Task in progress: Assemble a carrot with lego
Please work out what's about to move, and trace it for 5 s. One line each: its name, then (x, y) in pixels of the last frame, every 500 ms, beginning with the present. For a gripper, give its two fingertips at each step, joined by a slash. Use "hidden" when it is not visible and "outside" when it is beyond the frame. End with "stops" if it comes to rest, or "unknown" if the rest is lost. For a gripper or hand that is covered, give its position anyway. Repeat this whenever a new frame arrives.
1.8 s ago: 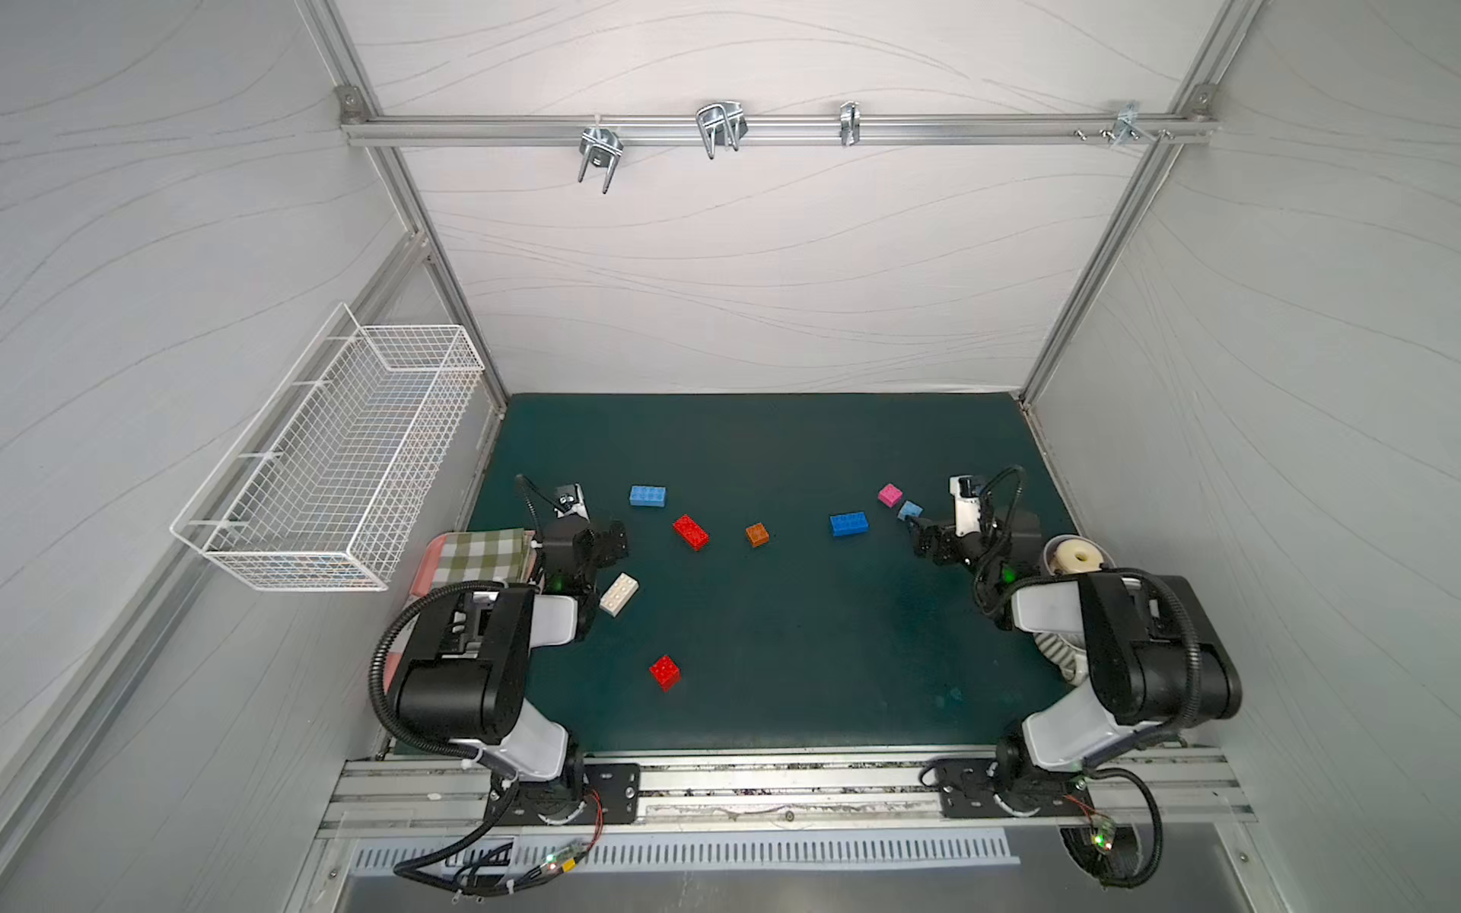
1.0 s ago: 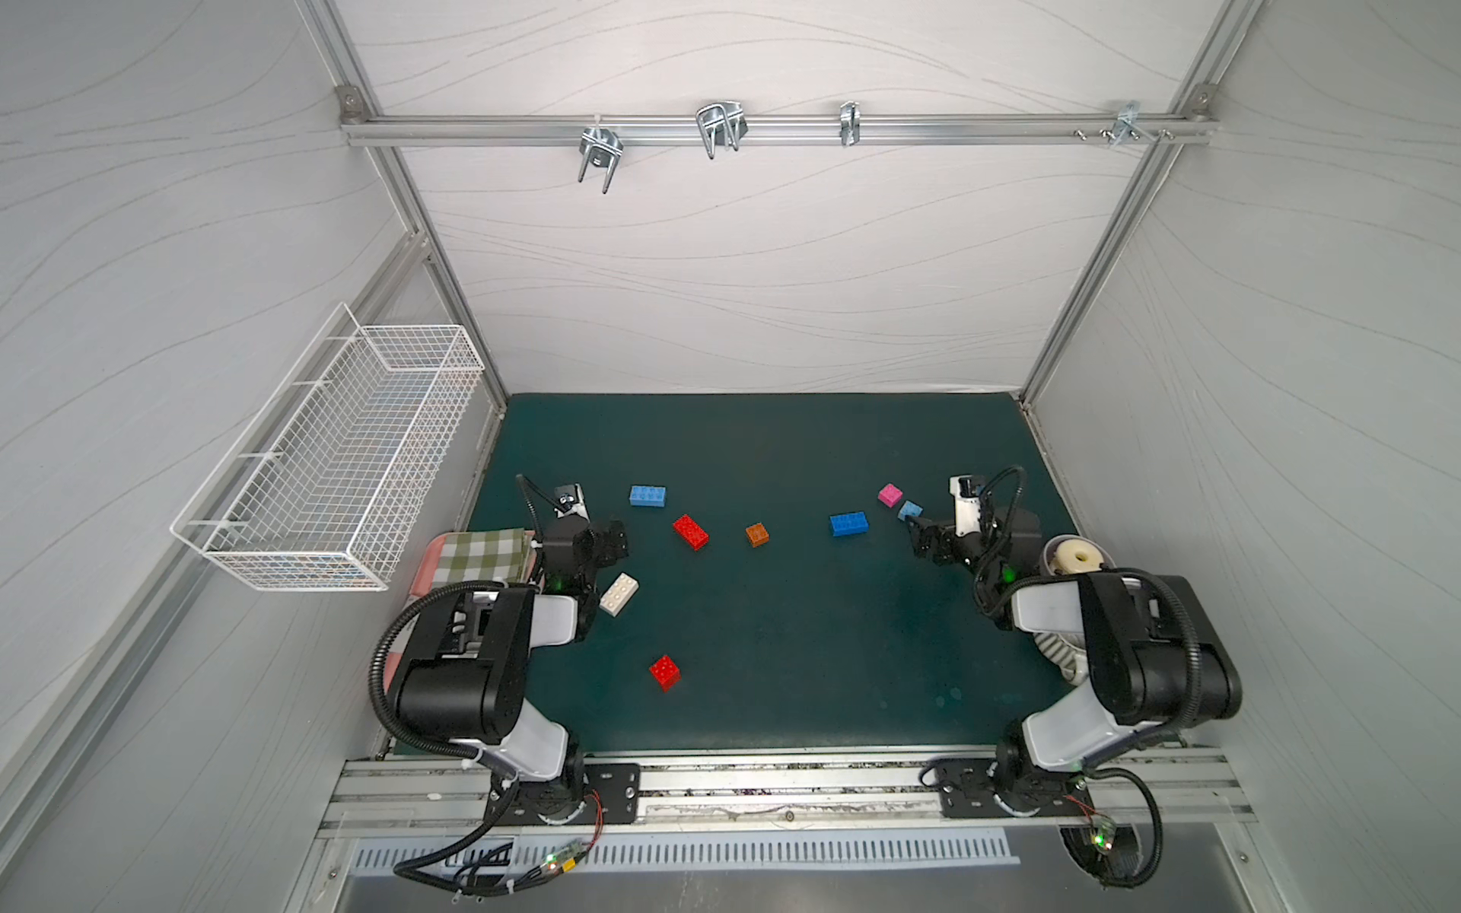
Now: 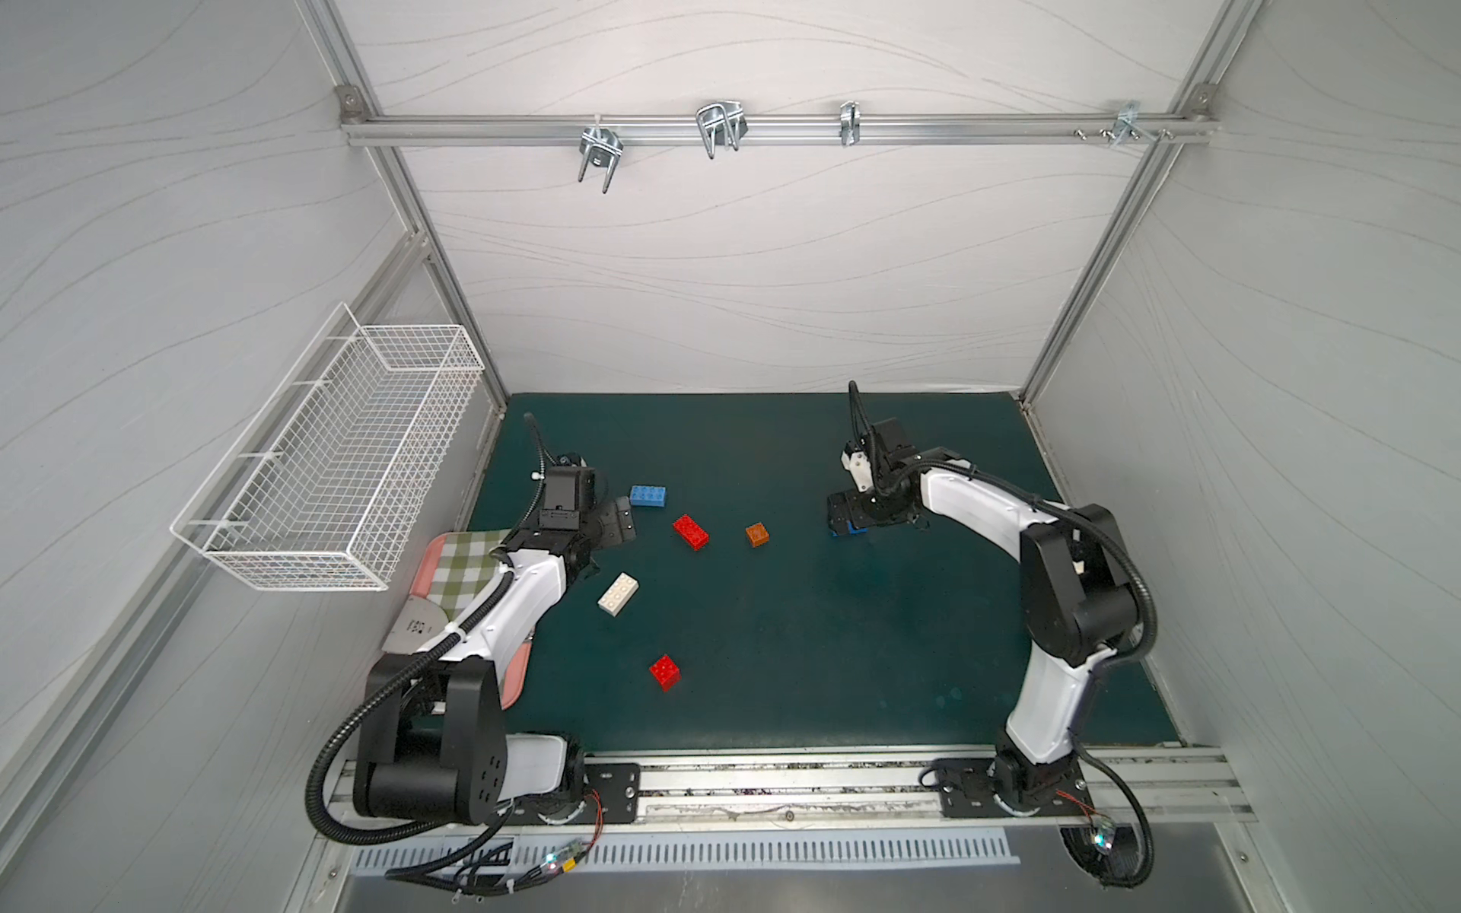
long dark blue lego brick: (849, 525) (849, 525) (849, 528) (842, 573) (836, 603) stops
right gripper: (833, 536)/(829, 500) (829, 527)/(870, 516) (830, 529)/(868, 519) (824, 571)/(863, 561) (815, 596)/(856, 593) (824, 563)/(875, 568) (851, 519)/(904, 535) (883, 495)/(925, 516) (898, 496)/(927, 516) stops

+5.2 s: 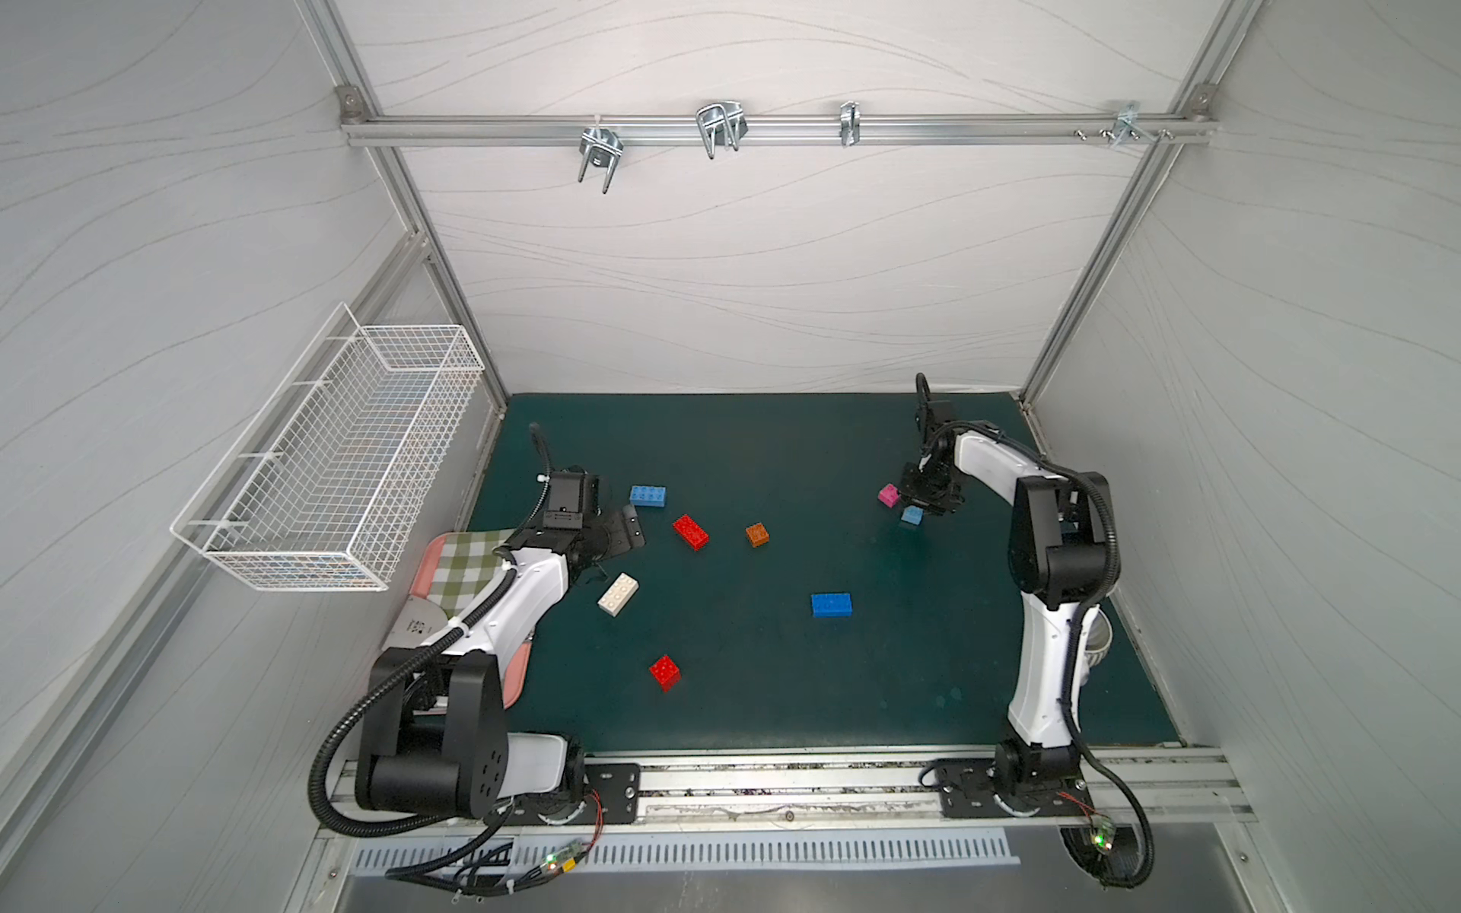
small light blue lego brick: (911, 516) (890, 536) (867, 578) (857, 596) stops
right gripper: (902, 507)/(925, 514) (881, 527)/(904, 530) (856, 572)/(881, 573) (844, 591)/(871, 591) (839, 595)/(867, 595) (840, 596)/(867, 596) (838, 602)/(865, 602) (838, 603)/(865, 603) (842, 603)/(874, 603) (831, 578)/(869, 579) (781, 557)/(819, 557)

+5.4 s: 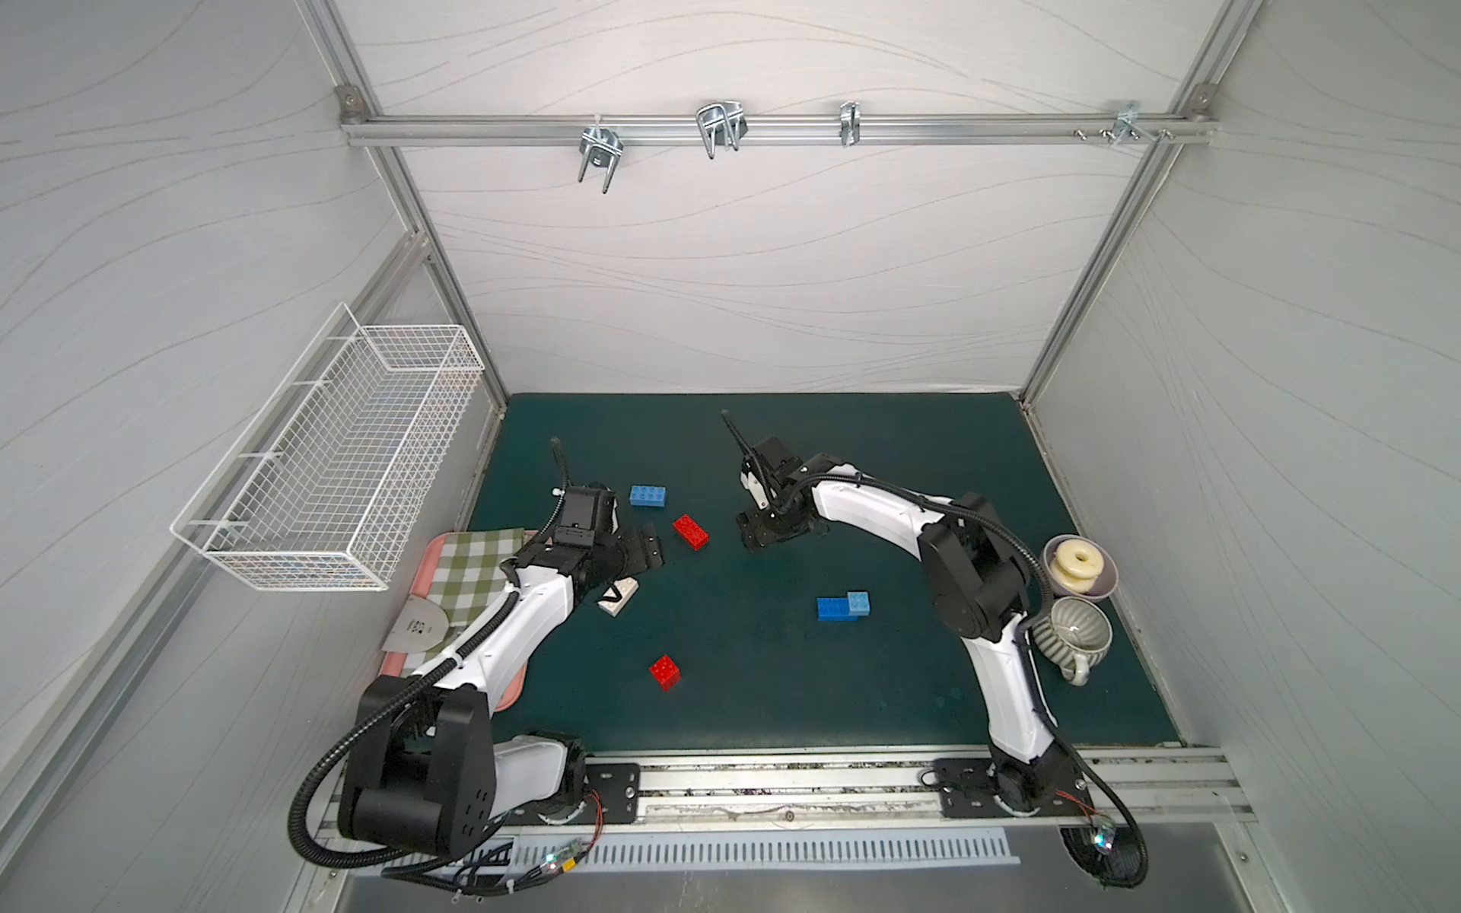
small orange lego brick: hidden (756, 534) (756, 534) (756, 534) (756, 534) (780, 550) (813, 571) (825, 598) (825, 604) hidden hidden
right gripper: (742, 541)/(778, 539) (740, 541)/(774, 532) (743, 543)/(770, 530) (744, 543)/(769, 530) (744, 543)/(769, 530) (767, 557)/(794, 546) (799, 576)/(827, 569) (810, 600)/(839, 595) (807, 608)/(838, 604) stops

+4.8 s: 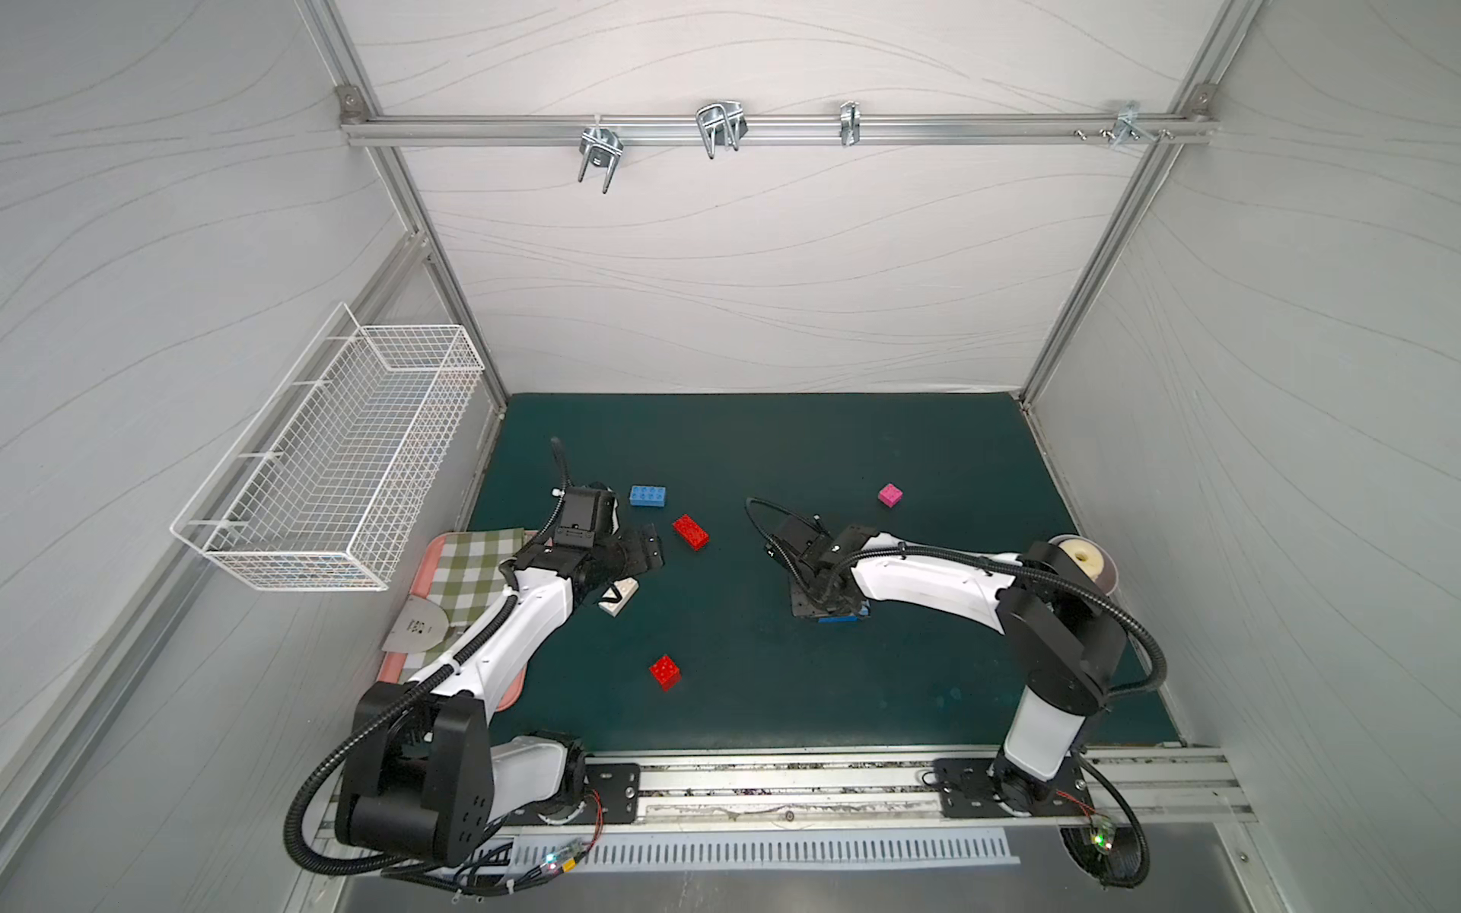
right gripper: (801, 612)/(836, 609) (801, 616)/(836, 612) (804, 614)/(838, 612) (801, 616)/(836, 612) (801, 616)/(836, 612) (804, 616)/(838, 612) (812, 614)/(846, 610) (819, 612)/(851, 607) (823, 609)/(855, 605) (823, 616)/(849, 608) (812, 663)/(805, 631)

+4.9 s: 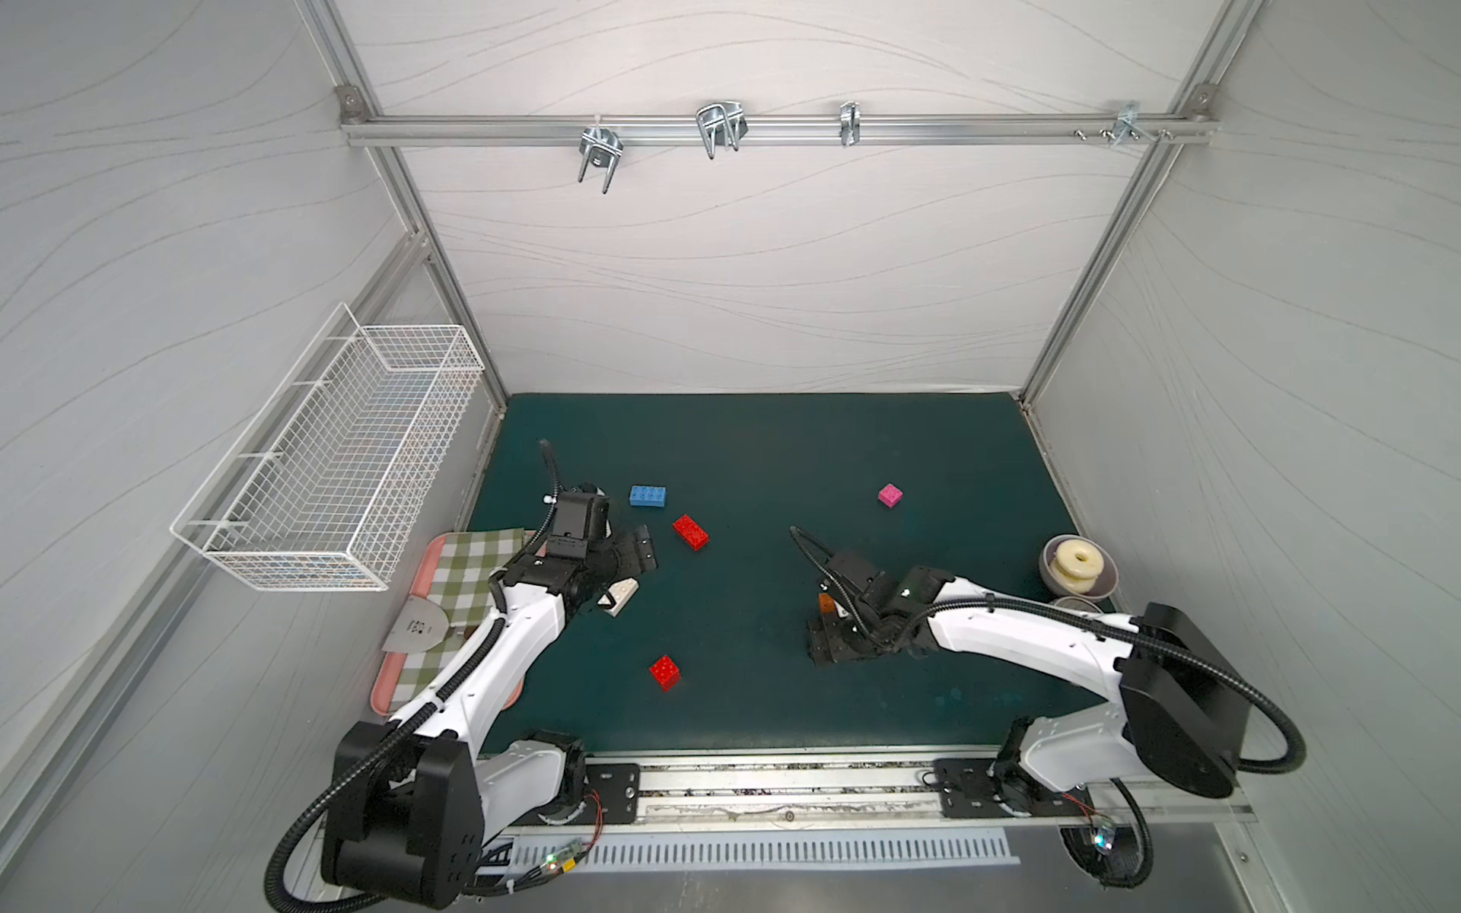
small orange lego brick: (829, 603) hidden hidden hidden hidden hidden hidden (856, 561) stops
small red lego brick: (664, 671) (664, 671) (664, 671) (664, 671) (666, 672) (684, 664) (719, 641) (762, 603) stops
left gripper: (646, 527)/(655, 568) (645, 527)/(654, 568) (641, 535)/(651, 573) (627, 591)/(659, 598) (631, 665)/(675, 643) (666, 669)/(696, 651) (702, 644)/(734, 631) (744, 601)/(780, 598) (720, 597)/(776, 590) (641, 591)/(705, 557) (589, 608)/(650, 557)
right gripper: (817, 660)/(810, 628) (794, 651)/(788, 618) (787, 613)/(783, 579) (790, 608)/(787, 574) (795, 620)/(790, 582) (809, 622)/(804, 581) (829, 620)/(826, 576) (870, 607)/(870, 561) stops

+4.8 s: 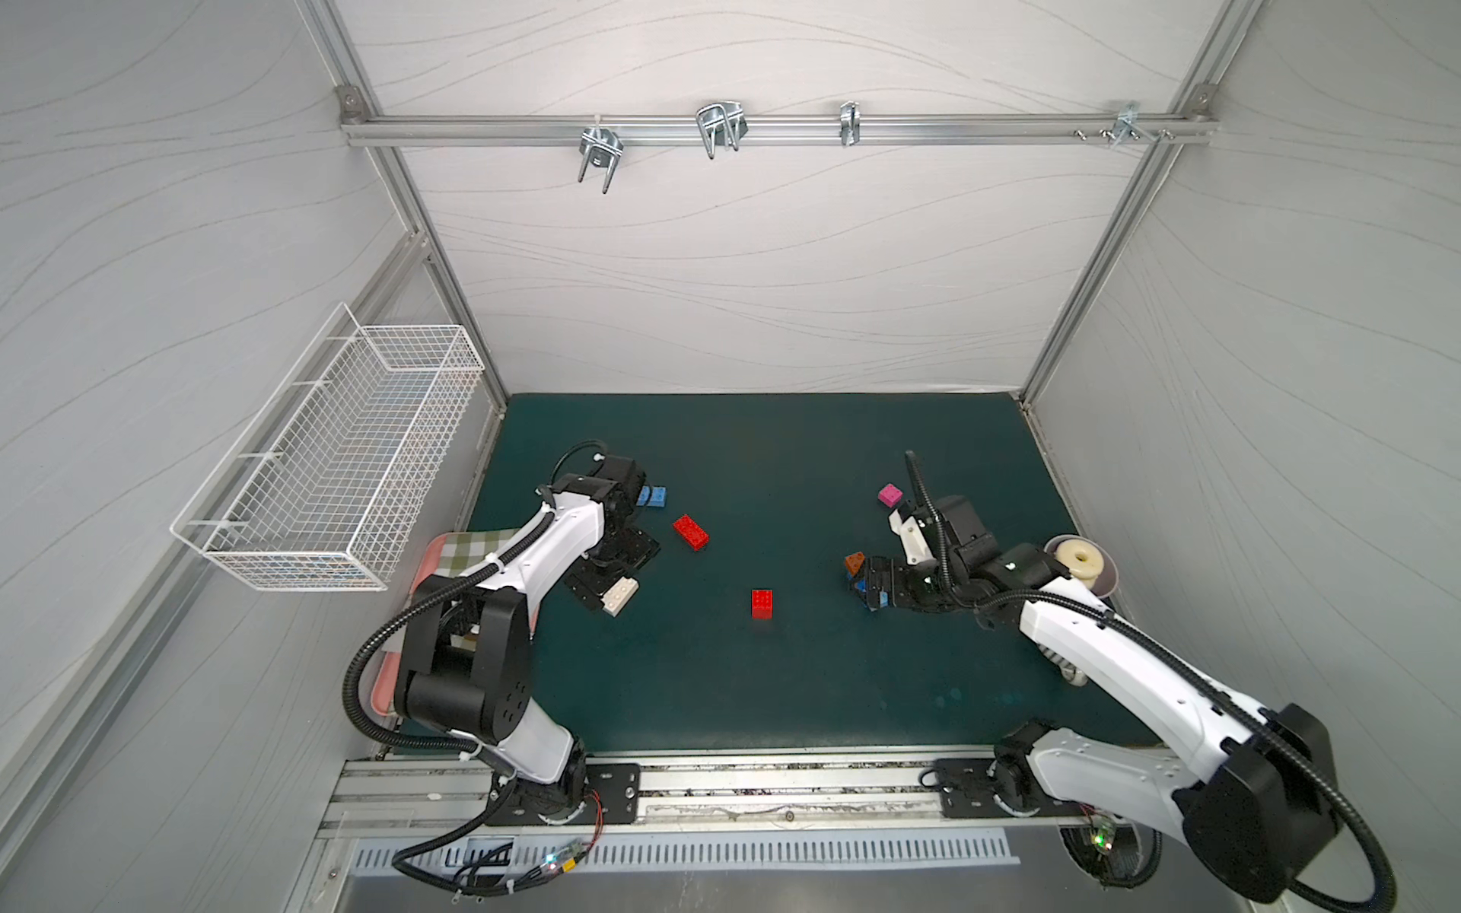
long white lego brick: (619, 593) (619, 593) (619, 593) (619, 593) (686, 579) (740, 592) (757, 596) stops
left gripper: (591, 605)/(653, 555) (587, 612)/(646, 561) (596, 612)/(639, 573) (600, 612)/(637, 577) (666, 590)/(710, 570) (717, 597)/(765, 588) (732, 600)/(782, 595) stops

